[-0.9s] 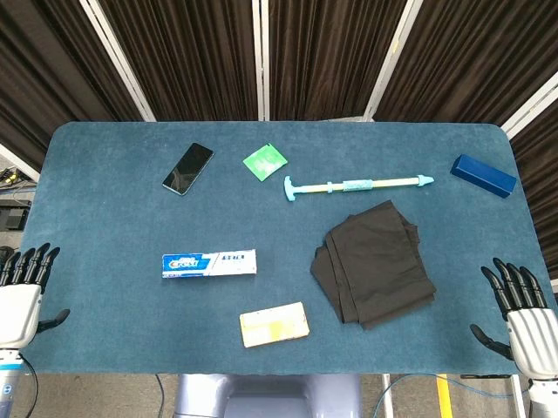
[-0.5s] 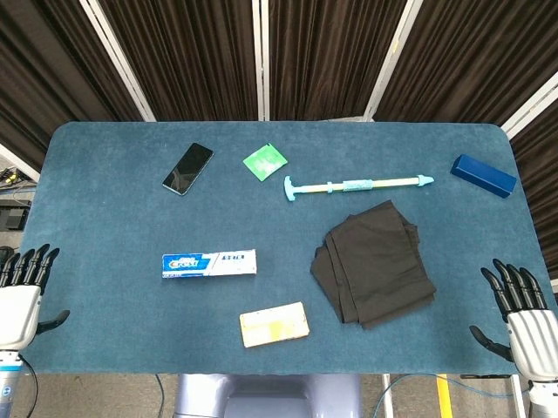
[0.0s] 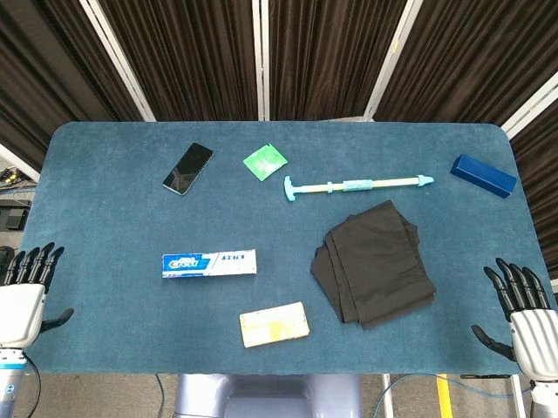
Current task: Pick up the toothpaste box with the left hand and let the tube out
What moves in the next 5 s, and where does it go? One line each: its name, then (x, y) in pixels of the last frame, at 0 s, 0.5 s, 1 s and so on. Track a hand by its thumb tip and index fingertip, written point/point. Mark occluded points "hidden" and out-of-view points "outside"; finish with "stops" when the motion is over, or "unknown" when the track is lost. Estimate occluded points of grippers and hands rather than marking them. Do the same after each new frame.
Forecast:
Crest toothpaste box: (209, 264) (209, 264) (209, 264) (209, 264) (209, 264) (206, 260) (188, 246) (157, 228) (133, 210) (119, 194) (122, 207)
blue and white toothpaste tube: hidden hidden hidden hidden hidden hidden hidden hidden (176, 221) (210, 205) (216, 203)
left robot hand: (72, 310)/(63, 248) (99, 292)/(100, 233) (149, 286)/(162, 235) (187, 290)/(201, 245) (193, 285)/(205, 247) (193, 278)/(204, 244) (176, 266)/(188, 231) (143, 248)/(160, 213) (120, 229)/(142, 197) (106, 213)/(131, 184) (107, 225)/(129, 193)
right robot hand: (473, 327)/(486, 268) (473, 326)/(487, 267) (481, 324)/(499, 264) (488, 322)/(511, 261) (492, 321)/(515, 260) (493, 320)/(518, 259) (492, 321)/(516, 260) (490, 321)/(514, 260) stops

